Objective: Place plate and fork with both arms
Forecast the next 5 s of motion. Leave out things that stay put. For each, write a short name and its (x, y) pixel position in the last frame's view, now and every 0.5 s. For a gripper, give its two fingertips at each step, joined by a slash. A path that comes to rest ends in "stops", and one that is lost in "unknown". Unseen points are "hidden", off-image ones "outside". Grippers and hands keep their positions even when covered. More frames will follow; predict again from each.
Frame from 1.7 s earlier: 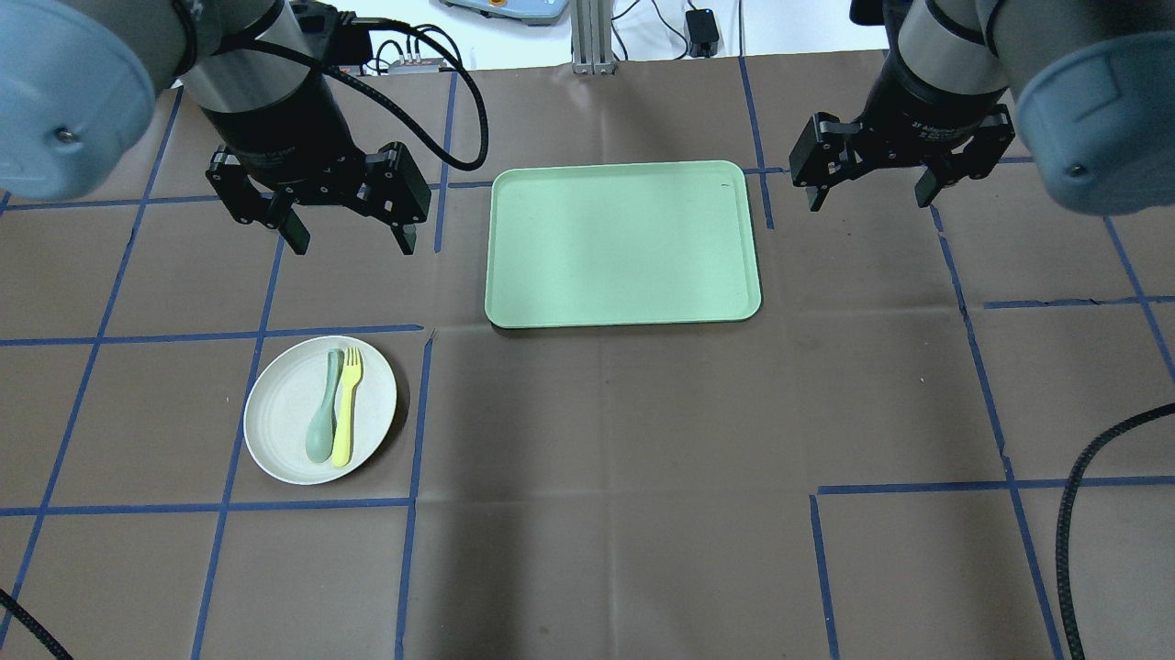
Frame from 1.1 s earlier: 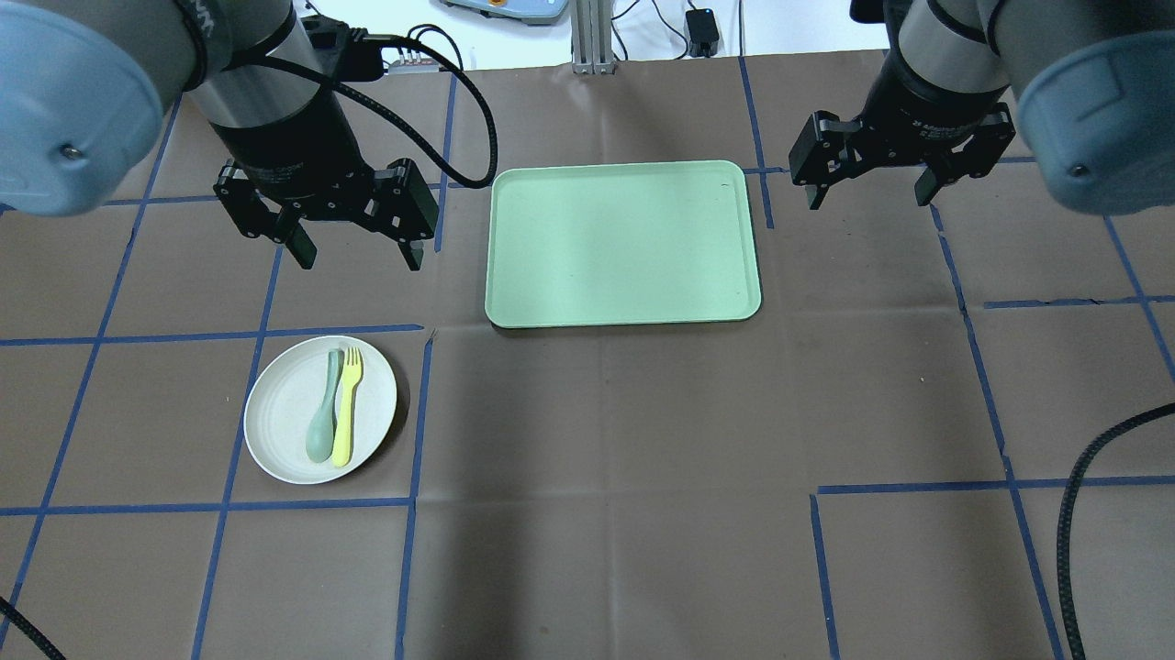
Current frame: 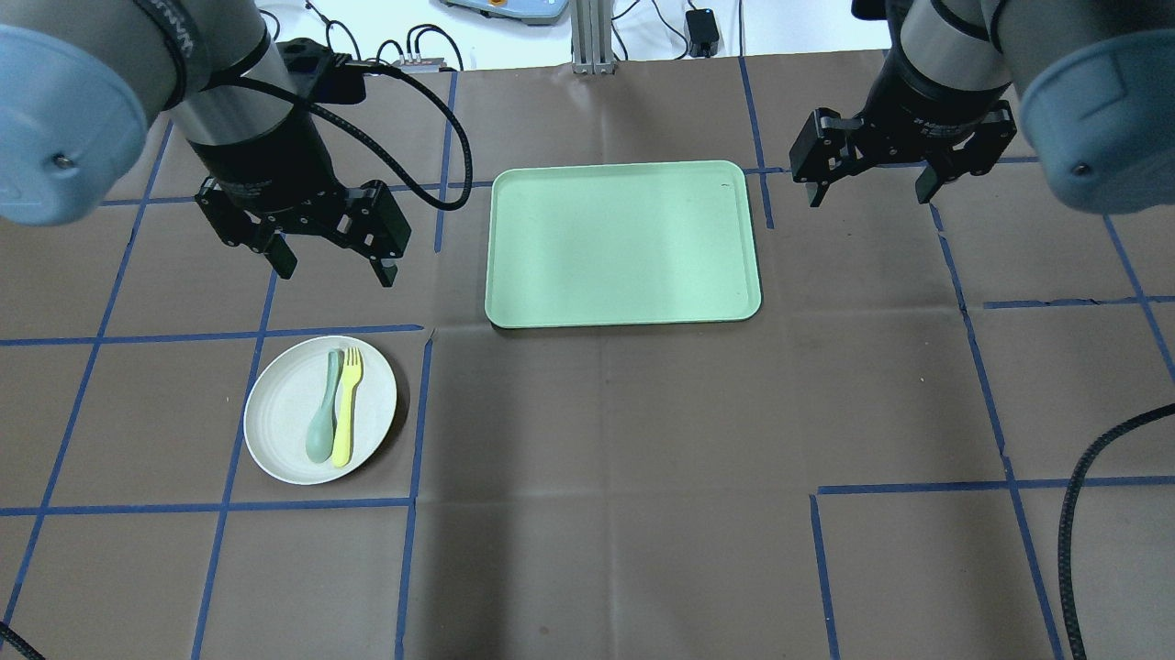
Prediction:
white round plate: (319, 409) (319, 409) (319, 409) (319, 409) (319, 409) (319, 409) (321, 407) (331, 396) (345, 379) (445, 309) (564, 222)
yellow plastic fork: (347, 407) (347, 407) (347, 407) (347, 407) (347, 407) (347, 407) (346, 404) (355, 392) (369, 376) (465, 305) (578, 222)
grey-green spoon: (323, 409) (323, 409) (323, 409) (323, 409) (323, 409) (323, 409) (320, 406) (327, 395) (338, 381) (437, 310) (553, 226)
robot's left gripper: (295, 269)/(387, 275) (208, 307)/(286, 313) (189, 343)/(244, 353) (223, 375)/(265, 378) (230, 387)/(269, 386) (248, 397)/(274, 395) (260, 398)/(264, 398) (260, 393)/(261, 393) (281, 372)/(283, 371) (372, 297)/(374, 296) (495, 219)/(497, 219)

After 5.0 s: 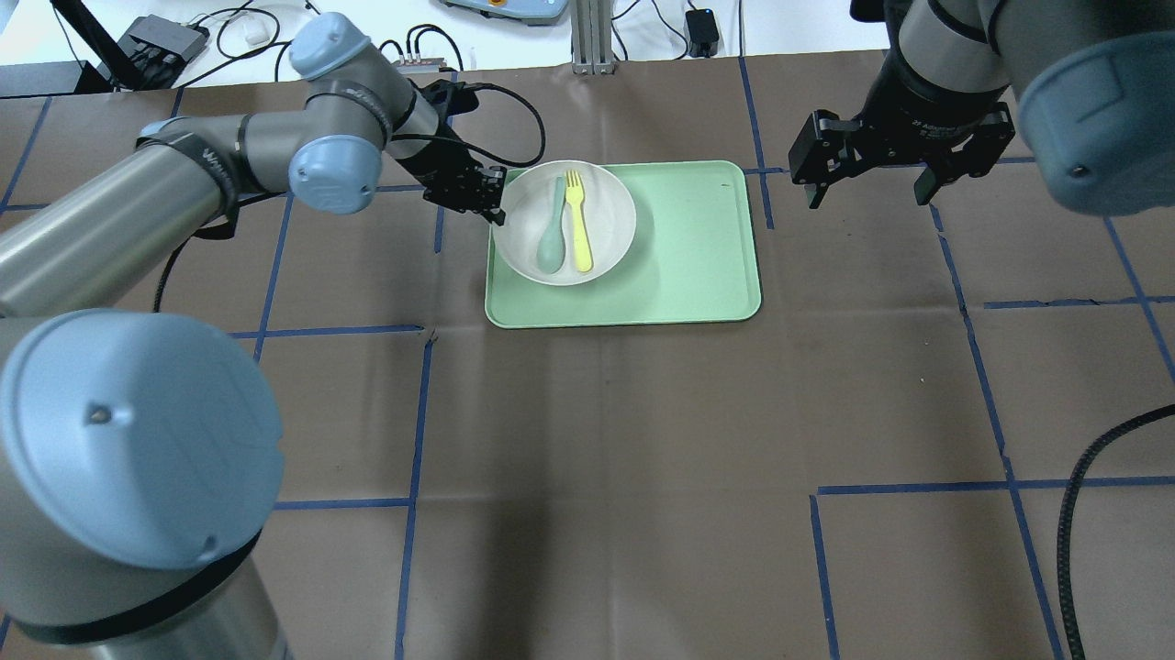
white round plate: (564, 222) (610, 219) (618, 219) stops
yellow plastic fork: (578, 222) (623, 217) stops
grey-green spoon: (553, 226) (598, 222) stops
robot's left gripper: (495, 219)/(497, 219) (551, 219)/(554, 218) (536, 215)/(563, 212) (447, 172)/(512, 168) (317, 184)/(411, 189) (270, 221)/(374, 228) stops
robot's right gripper: (816, 198)/(914, 196) (816, 199)/(914, 196) (816, 199)/(914, 196) (815, 198)/(914, 195) (809, 179)/(905, 176) (747, 130)/(834, 124) (649, 141)/(725, 135) (613, 178)/(680, 172) (615, 203)/(677, 197) (623, 217)/(678, 212) (633, 220)/(668, 216)

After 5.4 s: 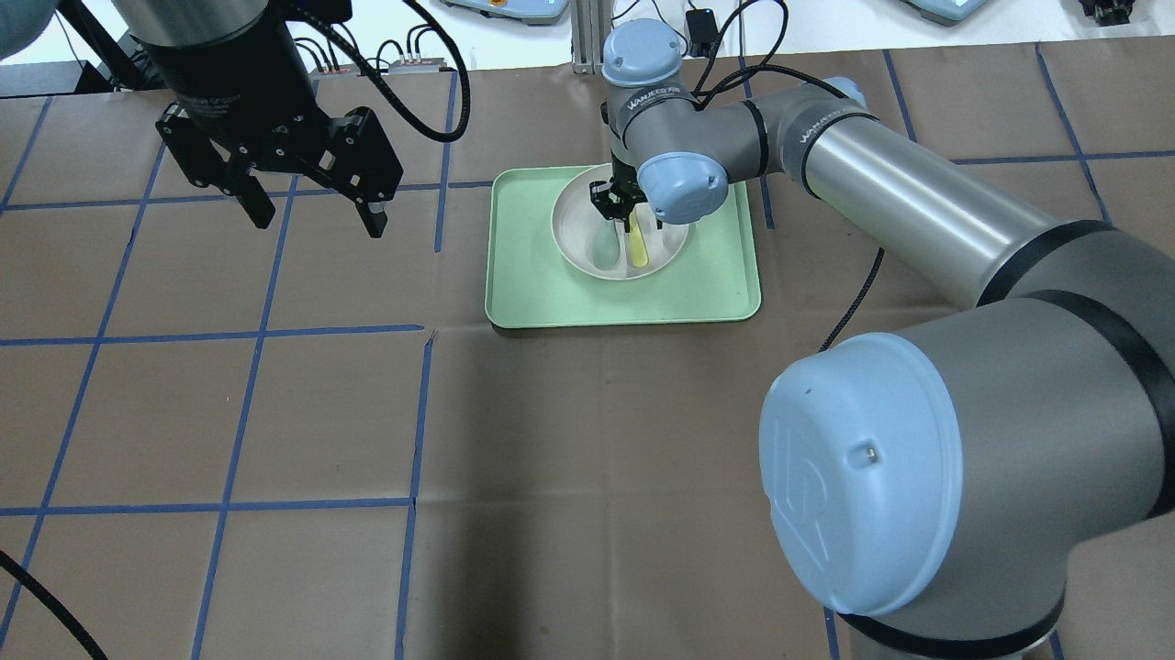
yellow plastic fork: (632, 220) (635, 220) (639, 220) (640, 217) (640, 211) (646, 204) (695, 195) (722, 212) (723, 223) stops
robot's left gripper: (271, 219)/(375, 226) (270, 218)/(374, 226) (270, 222)/(373, 229) (271, 223)/(374, 231) (272, 223)/(375, 230) (272, 223)/(375, 231) (272, 223)/(375, 231) (269, 221)/(373, 230) (253, 212)/(357, 225) stops
robot's right gripper: (632, 224)/(661, 221) (630, 229)/(659, 226) (633, 227)/(655, 225) (638, 227)/(650, 226) (638, 221)/(650, 220) (638, 211)/(650, 210) (685, 199)/(698, 199) (720, 220)/(733, 220) (721, 233)/(733, 233) (720, 224)/(743, 224) (727, 197)/(793, 196)

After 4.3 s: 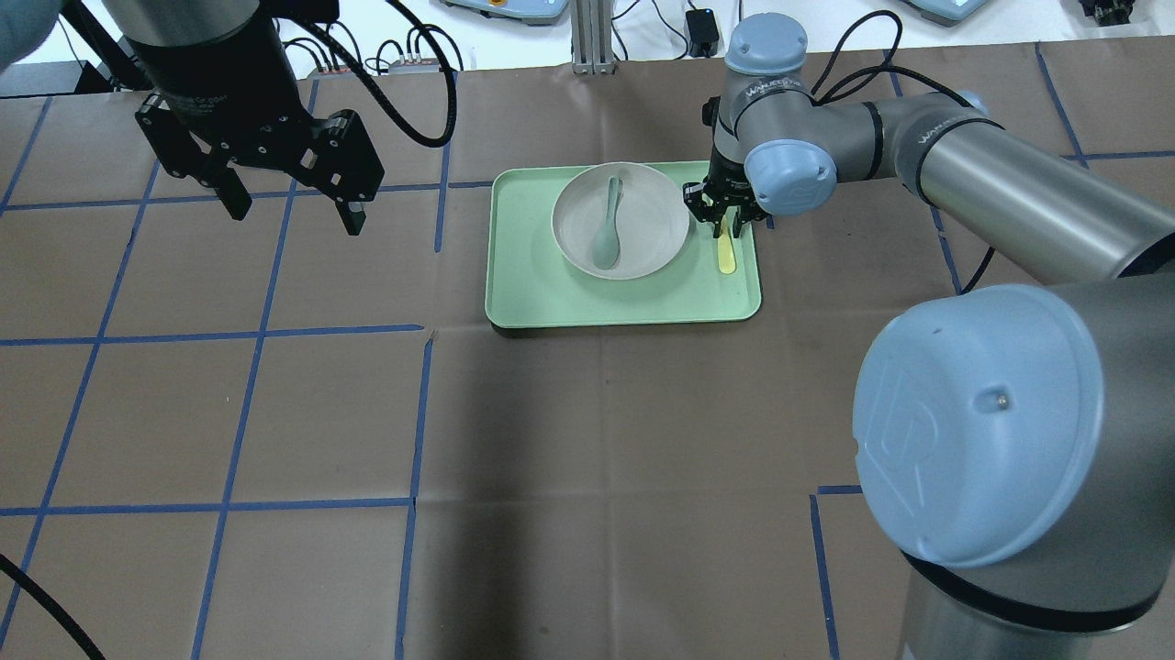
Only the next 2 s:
robot's right gripper: (721, 230)/(736, 230) (712, 210)/(767, 210) (770, 181)/(846, 178) (820, 170)/(914, 168) (827, 217)/(928, 215)

